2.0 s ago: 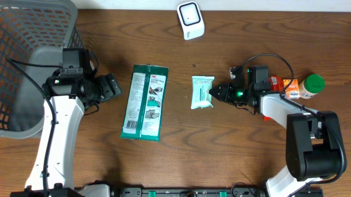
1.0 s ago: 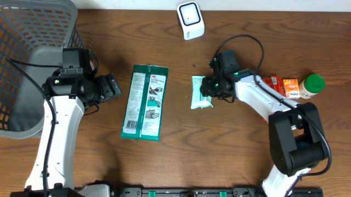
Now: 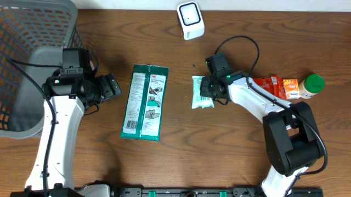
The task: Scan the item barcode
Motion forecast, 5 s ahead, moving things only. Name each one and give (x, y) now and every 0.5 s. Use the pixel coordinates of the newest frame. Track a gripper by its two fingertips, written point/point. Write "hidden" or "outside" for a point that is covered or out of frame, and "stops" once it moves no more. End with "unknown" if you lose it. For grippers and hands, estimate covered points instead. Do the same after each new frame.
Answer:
small mint-green wipes pack: (203, 92) (203, 92) (201, 92) (204, 85) (205, 79) (206, 59) (201, 24) (190, 17) (178, 58) (176, 66) (176, 66)
robot's right gripper: (207, 90)/(208, 90) (207, 88)/(218, 90) (202, 91)/(203, 91) (209, 80)/(209, 80) (208, 79)/(208, 79) (211, 60)/(211, 60) (208, 5)/(209, 5) outside outside (182, 45)/(192, 50) (168, 62)/(183, 63)

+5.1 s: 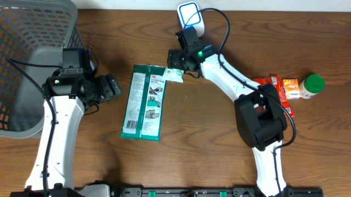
small mint-green wipes pack: (176, 66) (176, 66) (176, 66) (180, 68) (191, 72) (191, 73) (191, 73) (208, 70) (272, 82) (258, 97) (247, 109)
robot's right gripper: (169, 60)/(184, 63) (178, 60)/(192, 64) (174, 63)/(187, 67) (180, 69)/(191, 71) (186, 67)/(201, 68) (182, 69)/(200, 63) (184, 74)/(198, 71) (210, 70)/(214, 70) (270, 84)/(274, 84) (268, 92)/(289, 95) (238, 81)/(255, 84)

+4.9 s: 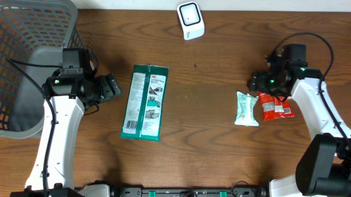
large green 3M packet: (145, 102) (145, 102) (145, 102) (147, 102) (156, 100) (165, 99) (170, 99) (182, 75) (194, 51) (195, 23) (195, 7)
robot's left gripper: (92, 98)/(117, 87) (92, 98)/(117, 87) (116, 94)/(118, 93) (126, 109)/(127, 109) (135, 108)/(136, 108) (150, 106)/(151, 106) (154, 106)/(156, 106) (134, 96)/(146, 94) (109, 82)/(132, 77) stops
robot's right gripper: (248, 83)/(266, 87) (200, 83)/(217, 82) (178, 91)/(193, 88) (177, 93)/(190, 92) (176, 98)/(187, 98) (165, 100)/(175, 101) (169, 103)/(171, 103) (175, 102)/(175, 102) (193, 57)/(193, 57) (199, 7)/(199, 7) outside

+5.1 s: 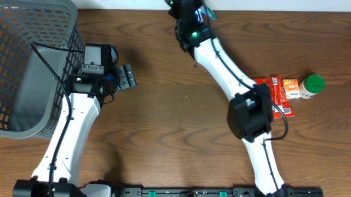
large green 3M packet: (195, 4) (188, 5) (185, 9) (182, 13) (199, 22) (224, 44) (244, 75) (244, 79) (244, 84) (245, 87) (245, 87)
robot's right gripper: outside outside (177, 9)/(177, 9) (175, 16)/(175, 16) (184, 14)/(184, 14) (227, 50)/(227, 50) (252, 82)/(253, 82) (251, 90)/(276, 90) (252, 85)/(277, 85) stops

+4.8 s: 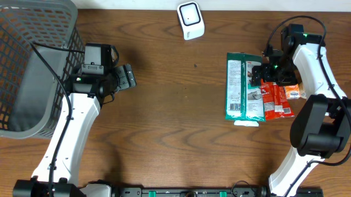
robot's right gripper: (252, 85)/(277, 85) (252, 85)/(277, 85) (252, 85)/(277, 85) (248, 77)/(274, 74) (245, 72)/(277, 62) (263, 84)/(302, 71) (280, 111)/(326, 96) (278, 136)/(323, 125) (263, 119)/(304, 111) (261, 108)/(301, 103) (260, 105)/(295, 104)

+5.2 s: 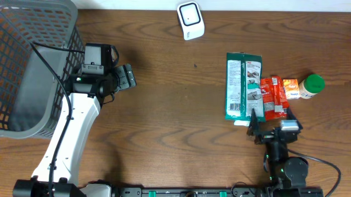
robot's left gripper: (109, 80)/(132, 75) (109, 80)/(132, 75) (109, 80)/(132, 75) (109, 81)/(132, 75) (90, 74)/(119, 68) (64, 101)/(98, 99) (61, 147)/(94, 147) (51, 123)/(87, 129) (71, 104)/(101, 110) (89, 104)/(114, 106) (96, 114)/(119, 111)

